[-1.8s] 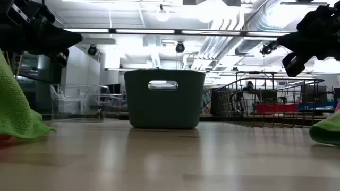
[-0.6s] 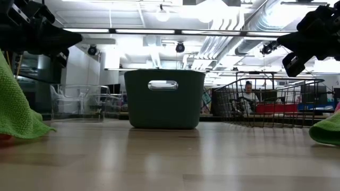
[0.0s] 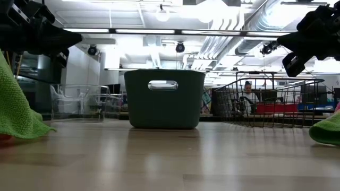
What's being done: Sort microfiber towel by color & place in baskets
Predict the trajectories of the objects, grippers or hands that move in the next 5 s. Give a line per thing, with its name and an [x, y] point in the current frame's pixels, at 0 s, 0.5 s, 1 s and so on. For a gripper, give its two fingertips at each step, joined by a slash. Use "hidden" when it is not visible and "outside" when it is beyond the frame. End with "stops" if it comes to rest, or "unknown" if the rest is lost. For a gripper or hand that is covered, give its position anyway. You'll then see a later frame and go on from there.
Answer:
robot's right gripper: [278, 41]/[278, 41] [278, 41]/[278, 41] [278, 41]/[278, 41] [278, 41]/[278, 41] [278, 41]/[278, 41] [278, 41]/[278, 41] [278, 41]/[278, 41] outside [292, 7]/[292, 12] outside outside

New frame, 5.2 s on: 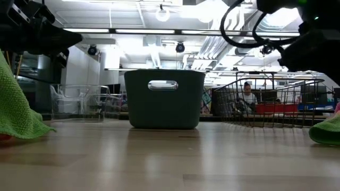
pink microfiber towel: [339, 108] [338, 109] [314, 77] [290, 45] [280, 73] [271, 102] [272, 110] stops
robot's right gripper: outside outside outside [263, 18]/[263, 18] [259, 66]/[259, 66] [254, 66]/[260, 68] outside/[216, 12] outside outside outside outside

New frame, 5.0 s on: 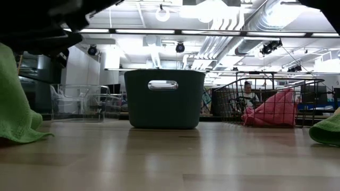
green microfiber towel: [13, 103] [14, 102] [30, 20] [154, 48] [182, 62] [172, 65] [164, 90] [162, 101] stops
robot's right gripper: outside outside outside [159, 11]/[159, 11] [187, 29]/[187, 29] [174, 33]/[174, 33] [169, 76]/[170, 77] [179, 37]/[185, 51] outside/[322, 61] outside outside

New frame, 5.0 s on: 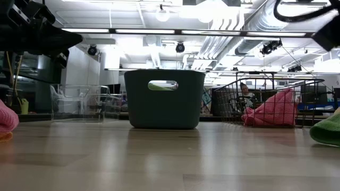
green microfiber towel: [331, 131] [244, 66] [173, 28] [164, 81] [166, 88] hidden hidden hidden hidden hidden hidden
orange microfiber towel: [338, 114] [338, 114] [338, 114] [338, 114] [338, 114] [338, 114] [338, 114] [338, 113] [338, 105] [309, 66] [258, 35]
robot's right gripper: outside outside [184, 7]/[184, 7] [182, 70]/[182, 70] [175, 52]/[181, 59] [216, 5]/[217, 34] outside outside outside [295, 6]/[295, 6] outside

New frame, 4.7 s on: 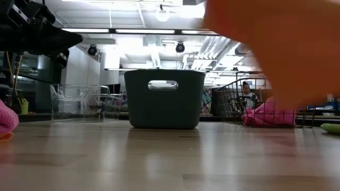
orange microfiber towel: [290, 41] [237, 31] [184, 21] [142, 15] [135, 14] [138, 13] [145, 12] [123, 18] [94, 27] [102, 65] [91, 87]
robot's left gripper: [82, 31]/[82, 30] [82, 31]/[82, 31] [83, 26]/[83, 26] outside outside outside outside outside outside [109, 41]/[109, 41] [96, 74]/[96, 74]

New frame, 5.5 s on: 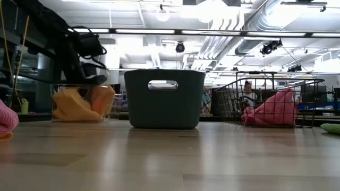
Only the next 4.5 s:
robot's left gripper: [88, 98]/[89, 98] [95, 79]/[103, 78] [97, 72]/[105, 68] [119, 74]/[126, 69] [117, 82]/[124, 79] [100, 83]/[106, 84] [102, 77]/[109, 75] [97, 16]/outside [55, 19]/outside outside
robot's right gripper: outside outside outside outside outside outside outside outside outside outside/[194, 2]

